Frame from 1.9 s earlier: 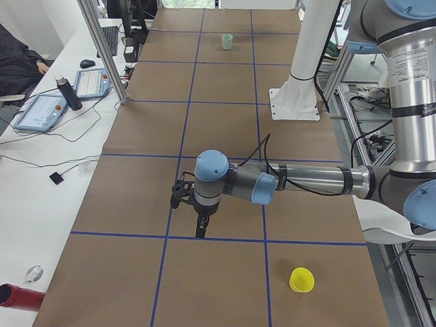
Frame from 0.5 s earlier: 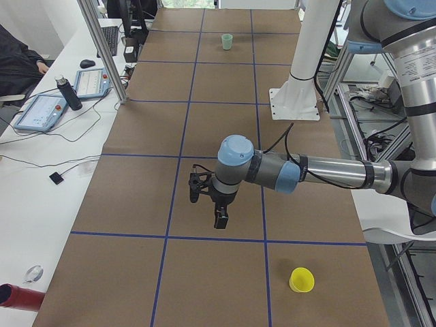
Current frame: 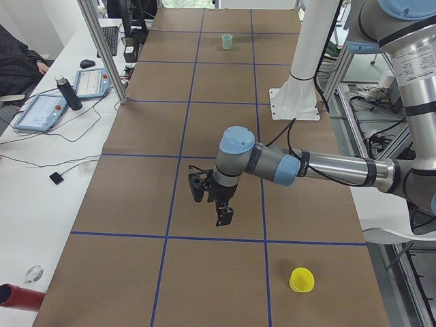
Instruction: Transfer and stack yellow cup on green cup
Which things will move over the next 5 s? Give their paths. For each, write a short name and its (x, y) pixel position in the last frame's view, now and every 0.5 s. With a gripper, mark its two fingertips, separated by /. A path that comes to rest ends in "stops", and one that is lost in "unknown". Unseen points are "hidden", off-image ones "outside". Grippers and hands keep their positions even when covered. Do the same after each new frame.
robot's left gripper: (219, 223)/(210, 202) (224, 225)/(209, 209) (236, 236)/(216, 224) (242, 233)/(221, 223) (247, 232)/(225, 225) (258, 229)/(235, 226) (268, 237)/(245, 238) (286, 244)/(263, 251) (295, 256)/(273, 266) (294, 263)/(273, 273) (297, 266)/(277, 278)

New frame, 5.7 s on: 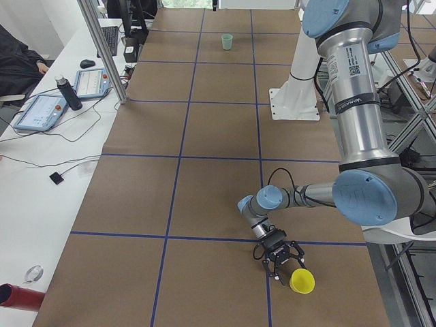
yellow cup: (301, 280) (302, 281) (303, 281) (307, 286) (318, 298) (302, 298) (243, 276) (183, 254) (146, 193) (145, 140) (162, 113)
robot's left gripper: (306, 272)/(287, 286) (309, 272)/(290, 286) (313, 277)/(295, 292) (315, 282)/(298, 297) (329, 295)/(314, 308) (325, 315)/(307, 324) (266, 314)/(246, 314) (188, 277)/(172, 269) (137, 206)/(130, 195) (142, 143)/(143, 133) (158, 115)/(164, 106)

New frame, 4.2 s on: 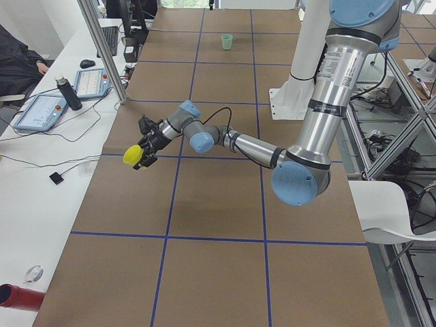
yellow cup: (135, 156) (152, 128) (170, 102) (185, 93) (196, 89) (205, 88) (215, 86) (217, 78) (220, 70) (223, 69) (225, 68)
robot's left gripper: (134, 172)/(132, 161) (148, 128)/(152, 119) (166, 106)/(174, 98) (183, 93)/(193, 88) (194, 98)/(204, 92) (205, 97)/(215, 91) (212, 90)/(222, 83) (217, 79)/(227, 72) (219, 77)/(228, 69) (223, 77)/(232, 69) (226, 74)/(235, 67)
robot's right gripper: (210, 12)/(210, 8) (209, 12)/(208, 8) (206, 11)/(206, 8) (204, 19)/(204, 17) (202, 32)/(201, 29) (200, 40)/(201, 38) (207, 53)/(206, 50) (211, 57)/(210, 55) (216, 63)/(215, 61) (219, 65)/(218, 63) (220, 67)/(219, 65)

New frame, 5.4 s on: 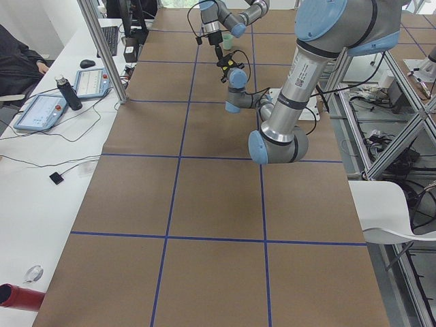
yellow cup: (228, 67) (228, 67) (228, 67) (228, 67) (228, 67) (228, 67) (228, 67) (227, 66) (226, 66) (225, 65) (213, 57)
robot's left gripper: (226, 74)/(235, 67) (226, 75)/(235, 68) (226, 75)/(235, 68) (225, 75)/(235, 68) (225, 75)/(234, 68) (225, 75)/(234, 69) (225, 75)/(234, 69) (225, 75)/(234, 69) (223, 76)/(236, 67) (222, 76)/(235, 66) (217, 76)/(229, 66)
robot's right gripper: (223, 69)/(222, 67) (225, 71)/(224, 69) (225, 71)/(225, 70) (226, 71)/(225, 70) (227, 72)/(226, 71) (227, 72)/(227, 72) (227, 72)/(227, 72) (227, 72)/(227, 71) (227, 72)/(227, 71) (223, 68)/(223, 68) (214, 61)/(214, 61)

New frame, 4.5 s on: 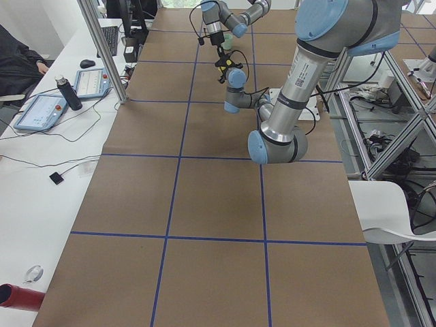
yellow cup: (225, 65) (213, 58) (202, 50) (196, 36) (197, 27) (202, 24) (210, 24) (217, 24) (220, 26) (222, 29) (224, 32)
robot's left gripper: (222, 76)/(235, 66) (217, 76)/(229, 66) (193, 95)/(204, 84) (159, 119)/(171, 108) (148, 129)/(160, 119) (145, 154)/(157, 143) (141, 167)/(153, 154) (140, 170)/(153, 157) (145, 181)/(156, 168) stops
robot's right gripper: (223, 68)/(223, 68) (214, 61)/(214, 61) (197, 45)/(197, 45) (192, 33)/(192, 33) (194, 24)/(194, 24) (204, 20)/(204, 19) (209, 17)/(209, 17) (215, 21)/(215, 21) (219, 25)/(219, 25) (221, 27)/(221, 27) (221, 28)/(221, 28)

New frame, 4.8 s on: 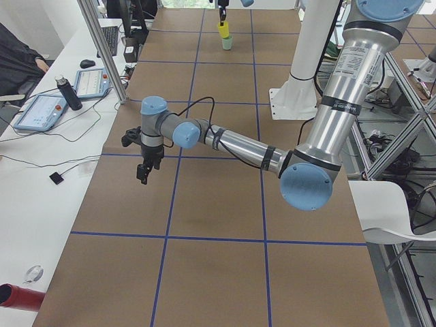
yellow cup: (223, 30) (225, 33) (226, 36) stops
robot's left gripper: (145, 183)/(157, 170) (145, 182)/(157, 169) (145, 182)/(157, 169) (145, 183)/(157, 170) (141, 186)/(153, 172) (132, 198)/(147, 183) (157, 227)/(169, 204) (175, 240)/(185, 216) (179, 240)/(189, 216) stops
robot's right gripper: (221, 27)/(221, 27) (221, 29)/(221, 28) (222, 29)/(222, 29) (223, 31)/(221, 27) (219, 26)/(217, 22) (213, 18)/(213, 13) (210, 13)/(211, 9) (209, 11)/(211, 8) (205, 7)/(208, 4) (206, 8)/(209, 3) (210, 5)/(212, 0)

